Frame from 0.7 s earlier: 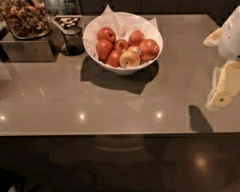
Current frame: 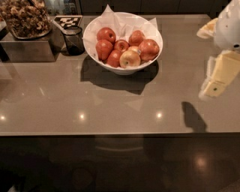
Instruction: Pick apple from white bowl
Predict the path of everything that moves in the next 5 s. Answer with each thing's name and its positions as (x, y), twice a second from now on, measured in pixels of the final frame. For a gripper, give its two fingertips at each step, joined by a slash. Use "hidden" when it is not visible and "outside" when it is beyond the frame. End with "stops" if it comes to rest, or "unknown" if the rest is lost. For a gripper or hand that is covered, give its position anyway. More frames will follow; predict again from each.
robot gripper: (203, 97)/(198, 34) (186, 79)/(182, 23) (170, 60)/(167, 11) (167, 61)/(174, 13) (158, 55)/(169, 14) (151, 52)/(160, 19) (145, 49)/(151, 23) (140, 49)/(148, 23) (138, 51)/(145, 27) (138, 53)/(145, 31) (139, 55)/(145, 34)

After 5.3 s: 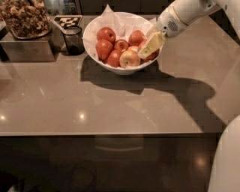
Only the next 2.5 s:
large red apple: (149, 50) (149, 50) (148, 50) (148, 51) (147, 51) (145, 41)
robot gripper: (140, 56)/(146, 36) (140, 58)/(146, 38) (139, 58)/(146, 39) (138, 58)/(144, 41) (137, 57)/(144, 40) (135, 48)/(138, 31)

